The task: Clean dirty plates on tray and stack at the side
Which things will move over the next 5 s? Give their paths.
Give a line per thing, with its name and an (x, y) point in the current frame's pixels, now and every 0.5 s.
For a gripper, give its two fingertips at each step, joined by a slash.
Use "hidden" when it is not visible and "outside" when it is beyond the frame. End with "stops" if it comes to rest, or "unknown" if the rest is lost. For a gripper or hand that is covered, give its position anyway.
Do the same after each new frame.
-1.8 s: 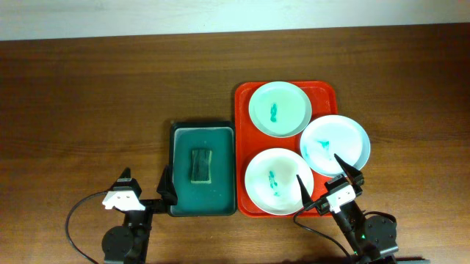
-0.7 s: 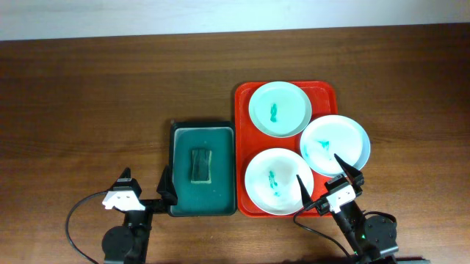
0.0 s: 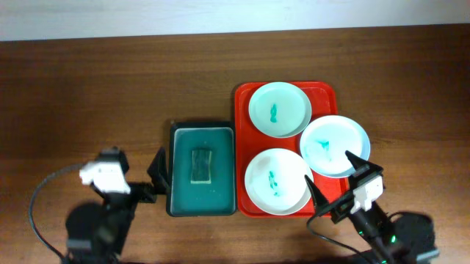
white plate: (279, 181) (279, 181) (279, 181) (278, 180) (276, 179) (274, 177) (274, 175) stops
green sponge: (201, 166) (202, 168) (202, 171) (207, 166) (213, 158) (220, 149) (272, 175) (274, 181) (260, 183) (273, 175) (245, 157)
robot's left gripper: (120, 148)/(162, 149) (172, 145)/(207, 146) (196, 172)/(207, 171) (201, 160)/(207, 160) (200, 173)/(202, 173) (211, 143)/(211, 143) (275, 167)/(275, 167) (268, 160)/(268, 160) (263, 178)/(263, 178) (283, 162)/(283, 162) (246, 165)/(246, 165)
robot's right gripper: (306, 175)/(344, 152) (297, 154)/(325, 146) (300, 175)/(324, 180) (299, 175)/(325, 180) (316, 177)/(339, 185) (305, 179)/(307, 180) (304, 180)/(305, 180) stops

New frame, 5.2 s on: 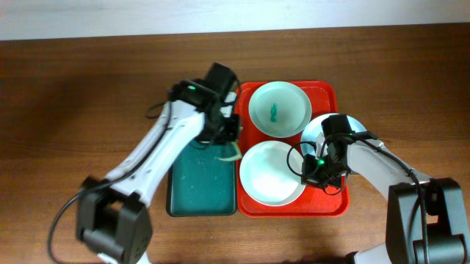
white plate: (272, 173) (276, 177) (220, 145) (214, 144) (215, 137) (408, 113) (401, 147) stops
light blue plate: (335, 145) (335, 145) (335, 145) (335, 145) (335, 145) (335, 145) (335, 145) (335, 145) (334, 144) (330, 146) (312, 159)
green sponge: (230, 150) (202, 166) (202, 164) hidden hidden (202, 164) stops
robot's left gripper: (231, 141)/(231, 141) (197, 157)/(217, 157) (123, 123)/(162, 111) (120, 126)/(159, 114) (119, 126)/(159, 114) (118, 127)/(157, 114) (118, 127)/(157, 114) (122, 130)/(160, 117) (122, 132)/(160, 119) stops
robot's right gripper: (304, 183)/(304, 183) (307, 186)/(308, 186) (255, 138)/(255, 138) (244, 140)/(244, 140) (249, 140)/(249, 140) (428, 141)/(428, 141) (408, 143)/(419, 158) (365, 143)/(368, 144) (355, 133)/(374, 139) (359, 151)/(365, 153) (333, 171)/(333, 171)

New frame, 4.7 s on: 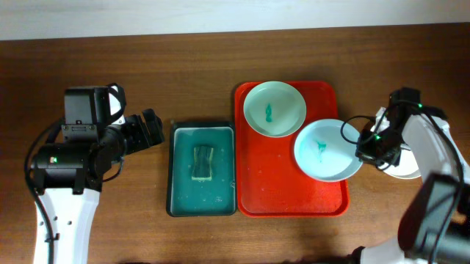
light blue plate: (328, 150) (298, 167) (282, 176) (282, 176) (282, 176) (282, 176) (282, 176) (278, 173) (279, 170) (280, 168) (281, 166)
green sponge: (202, 164) (202, 164) (202, 165) (203, 166) (200, 170) (198, 158) (202, 139) (241, 147) (266, 170) (280, 164) (272, 160)
robot's left gripper: (122, 135)/(161, 121) (138, 135)/(176, 129) (192, 163)/(207, 163) (194, 165)/(212, 164) (191, 159)/(204, 160) (197, 172)/(197, 172) (201, 132)/(201, 132) (243, 137)/(243, 137) (273, 169)/(273, 169) (276, 154)/(276, 154) (264, 165)/(264, 165)
robot's right gripper: (360, 160)/(360, 160) (311, 179)/(319, 182) (315, 163)/(325, 163) (315, 163)/(326, 163) (316, 164)/(326, 164) (316, 164)/(326, 165) (314, 171)/(322, 173) (309, 176)/(309, 176) stops

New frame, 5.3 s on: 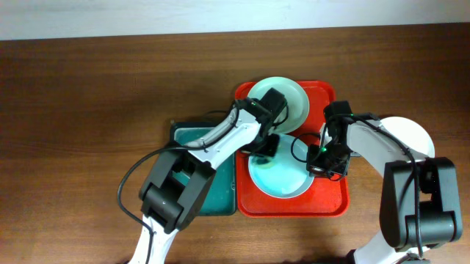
light blue plate: (282, 166) (281, 166) (281, 166) (282, 167) (256, 157) (230, 146) (228, 140) (231, 135) (227, 130) (293, 136) (365, 143)
green sponge: (264, 158) (264, 169) (247, 151) (208, 151) (203, 163) stops
robot's left gripper: (264, 154)/(264, 154) (287, 174)/(287, 174) (252, 149)/(252, 149) (199, 159)/(204, 159) (157, 127)/(194, 120) (156, 131)/(193, 124) stops
robot's right gripper: (312, 175)/(312, 175) (312, 175)/(313, 175) (312, 175)/(312, 175) (312, 175)/(312, 175) (297, 143)/(298, 143) (261, 140)/(262, 140) (262, 138)/(263, 138) (264, 136)/(264, 135) (258, 127)/(258, 127) (273, 126)/(273, 125) (438, 166)/(438, 166)

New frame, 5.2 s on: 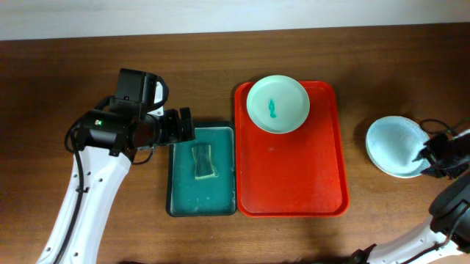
light green plate: (278, 104) (278, 104) (288, 127) (288, 152) (288, 166) (288, 166) (288, 166) (288, 166) (286, 165) (285, 163) (283, 161)
green sponge: (203, 162) (203, 162) (203, 162) (203, 162) (204, 165) (205, 166) (203, 173) (206, 163) (241, 164) (277, 166) (276, 166)
robot's left gripper: (156, 132)/(193, 124) (156, 132)/(193, 124) (156, 132)/(193, 124) (156, 131)/(193, 124) (201, 168)/(215, 168) (192, 154)/(214, 154) (183, 152)/(205, 152) (206, 158)/(206, 158) (230, 122)/(230, 122) (280, 164)/(280, 164) (303, 167)/(303, 167)
robot's right gripper: (415, 162)/(421, 172) (308, 94)/(322, 94) (319, 125)/(319, 125) (320, 170)/(321, 171) (325, 151)/(337, 153) (325, 153)/(337, 154) (326, 157)/(336, 158) (329, 158)/(338, 159) (317, 169)/(317, 169) stops

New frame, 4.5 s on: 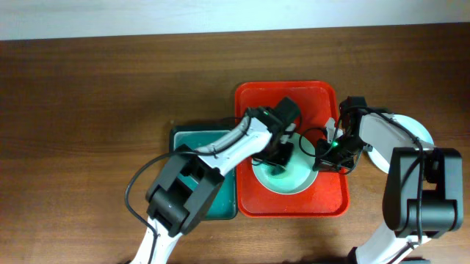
light green plate: (285, 163) (283, 161) (282, 161) (282, 162) (276, 161) (240, 153) (204, 145) (288, 135) (371, 124) (402, 135) (400, 145)
green sponge: (277, 166) (276, 166) (258, 156) (228, 147) (203, 166) stops
robot's left gripper: (280, 164)/(280, 164) (303, 167)/(303, 167) (255, 147)/(255, 147) (219, 128)/(219, 128) (184, 145)/(211, 143) (120, 136)/(160, 123) stops
robot's right gripper: (315, 170)/(315, 170) (315, 171)/(315, 171) (311, 169)/(311, 169) (311, 170)/(312, 170) (319, 164)/(319, 164) (250, 157)/(250, 157) (238, 141)/(238, 141) (239, 140)/(239, 140) (306, 118)/(306, 118) (407, 159)/(413, 169) (320, 173)/(360, 159)

